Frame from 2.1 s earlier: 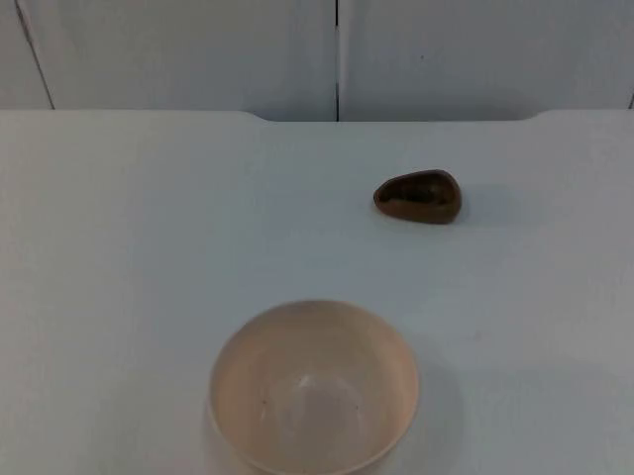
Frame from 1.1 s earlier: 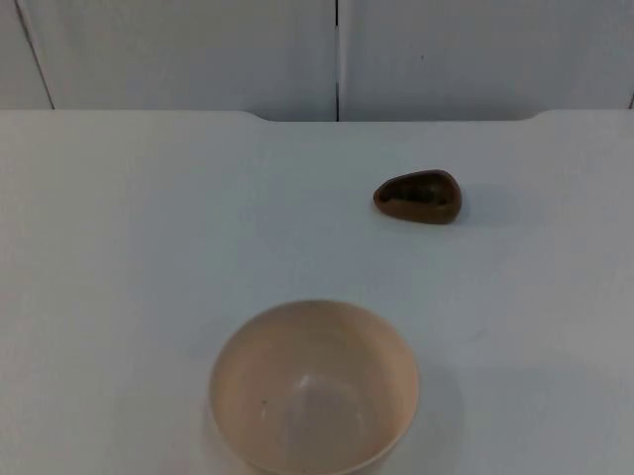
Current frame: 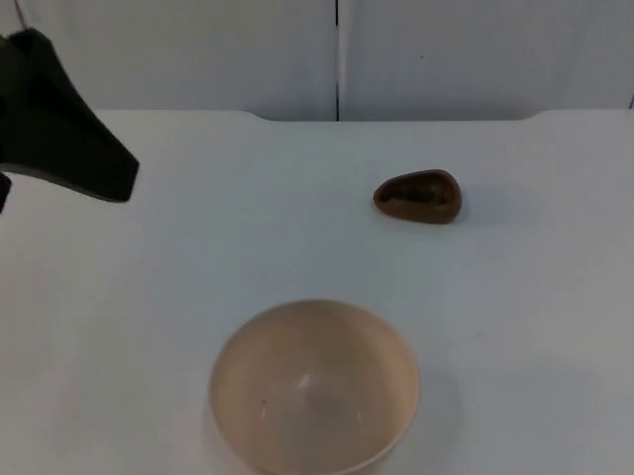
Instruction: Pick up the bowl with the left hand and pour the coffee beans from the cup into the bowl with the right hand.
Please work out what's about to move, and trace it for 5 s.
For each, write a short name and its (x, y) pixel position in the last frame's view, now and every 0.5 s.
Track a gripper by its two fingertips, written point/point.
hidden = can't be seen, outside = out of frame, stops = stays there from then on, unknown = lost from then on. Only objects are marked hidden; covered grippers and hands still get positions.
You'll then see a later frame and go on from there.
beige bowl: (314, 392) (314, 392) (314, 392) (314, 392) (314, 392) (314, 392) (314, 392) (297, 369) (293, 277) (318, 285) (342, 293)
robot's left gripper: (3, 195)/(103, 183) (118, 277)/(216, 280) (158, 362)/(253, 371) (163, 391)/(251, 397) (186, 376)/(270, 379) (177, 369)/(258, 362) (196, 367)/(257, 365) (225, 367)/(226, 366) (220, 268)/(222, 268) (265, 253)/(266, 253) (280, 265)/(282, 265)

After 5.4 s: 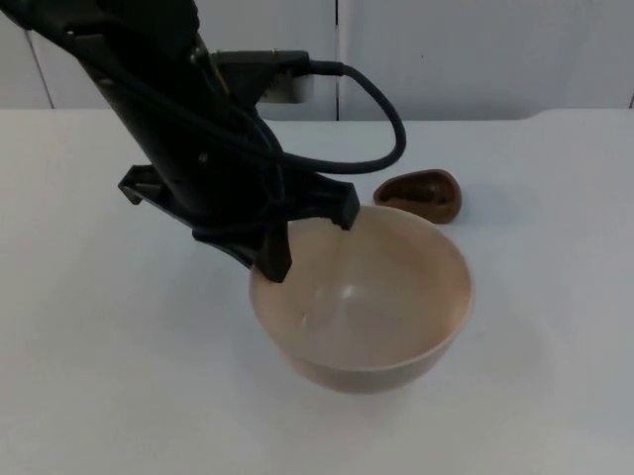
beige bowl: (362, 299) (362, 305) (364, 306) (366, 304) (367, 302) (367, 300) (368, 298) (368, 297) (373, 294) stops
robot's left gripper: (280, 272)/(282, 272) (279, 280)/(281, 280) (281, 280)/(283, 280) (283, 278)/(284, 278) (284, 277)/(285, 277) (284, 275)/(286, 275) (285, 273)/(287, 273) (286, 272)/(287, 273) (289, 272)/(290, 272) stops
robot's right gripper: outside outside outside outside outside (481, 85)/(571, 79) (459, 136)/(540, 139) (446, 167)/(519, 170) (451, 168)/(522, 173) (436, 188)/(503, 191) (451, 183)/(477, 185)

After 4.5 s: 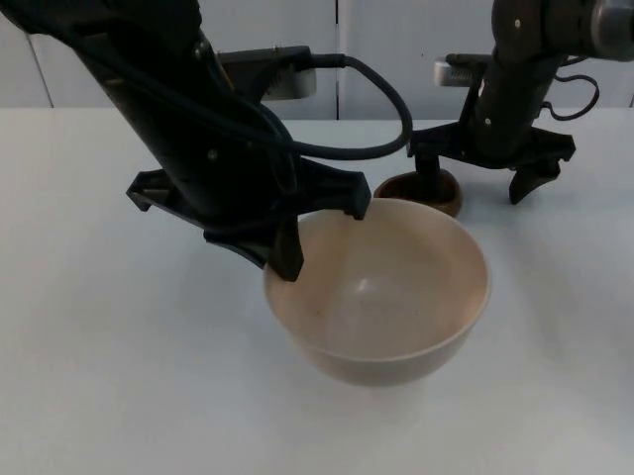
beige bowl: (377, 291) (377, 291) (377, 290) (377, 289) (377, 289) (377, 290) (376, 290) (377, 321) stops
brown wooden cup: (420, 197) (427, 194) (424, 184) (436, 130) (477, 115) (538, 125) (599, 135) (560, 156) (536, 157) (498, 155) (491, 129)
coffee beans: (415, 195) (422, 192) (420, 183) (431, 128) (471, 114) (529, 127) (586, 141) (531, 166) (505, 172) (472, 175) (464, 159)
robot's left gripper: (293, 271)/(294, 271) (293, 271)/(294, 271) (294, 270)/(295, 270) (295, 267)/(296, 267) (294, 268)/(296, 269) (294, 269)/(296, 269) (295, 270)/(296, 270) (295, 285)/(296, 286) stops
robot's right gripper: (436, 188)/(503, 191) (451, 183)/(477, 185) (451, 173)/(462, 174) (458, 100)/(470, 101) (500, 38)/(512, 39) (593, 49)/(606, 49) outside (585, 119)/(598, 114) (551, 98)/(565, 87) (506, 85)/(519, 71) (491, 47)/(502, 29)

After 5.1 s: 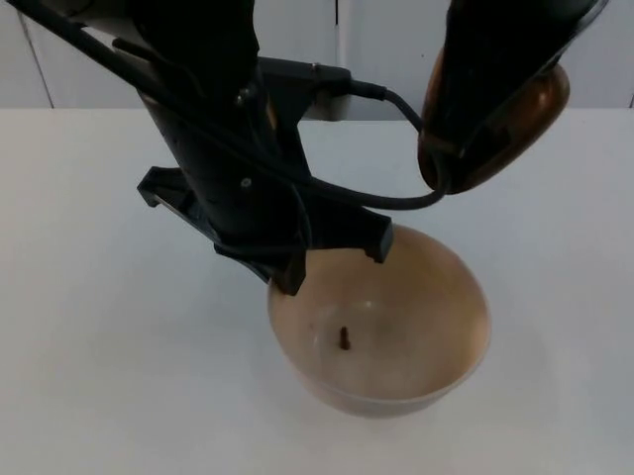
beige bowl: (379, 320) (376, 317) (373, 315) (370, 314) (365, 313) (370, 315) (380, 318) (368, 306) (334, 278) (307, 267) (289, 283)
brown wooden cup: (492, 121) (484, 121) (475, 121) (473, 126) (468, 140) (483, 149) (501, 172) (504, 178) (540, 139) (552, 140) (529, 200)
coffee beans: (466, 153) (429, 251) (392, 348) (373, 361) (367, 360) (371, 363) (380, 367) (371, 354) (343, 325) (321, 312) (305, 324)
robot's left gripper: (295, 285)/(297, 285) (296, 285)/(297, 285) (293, 283)/(294, 283) (293, 282)/(294, 283) (288, 280)/(290, 280) (288, 280)/(289, 280) (296, 284)/(298, 284) (302, 278)/(303, 278) (270, 260)/(272, 260) (207, 225)/(208, 226) (195, 287)/(197, 288)
robot's right gripper: (490, 47)/(501, 28) (482, 36)/(492, 16) (459, 49)/(468, 28) (458, 52)/(467, 31) (453, 81)/(462, 61) (464, 90)/(474, 72) (501, 127)/(513, 115) (529, 124)/(541, 116) (586, 90)/(597, 88) (575, 142)/(587, 141) (540, 219)/(552, 219)

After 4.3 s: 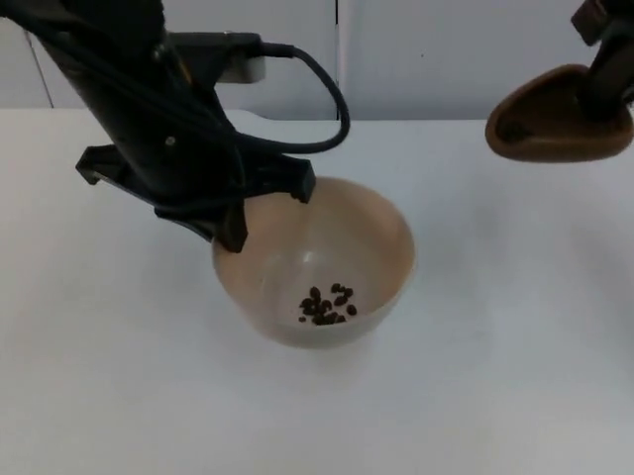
beige bowl: (314, 261) (296, 276) (279, 292) (265, 304) stops
brown wooden cup: (562, 116) (538, 176) (515, 237) (496, 285) stops
coffee beans: (327, 307) (311, 319) (296, 331) (284, 340) stops
robot's left gripper: (236, 240)/(237, 240) (195, 258)/(196, 259) (199, 292)/(200, 293) (200, 290)/(202, 291) (165, 269)/(239, 279) (142, 107)/(228, 111) outside outside outside outside outside
robot's right gripper: (593, 97)/(605, 95) (551, 185)/(563, 185) (531, 258)/(542, 258) (528, 272)/(539, 272) (505, 251)/(560, 253) (548, 84)/(610, 86) outside outside outside outside outside

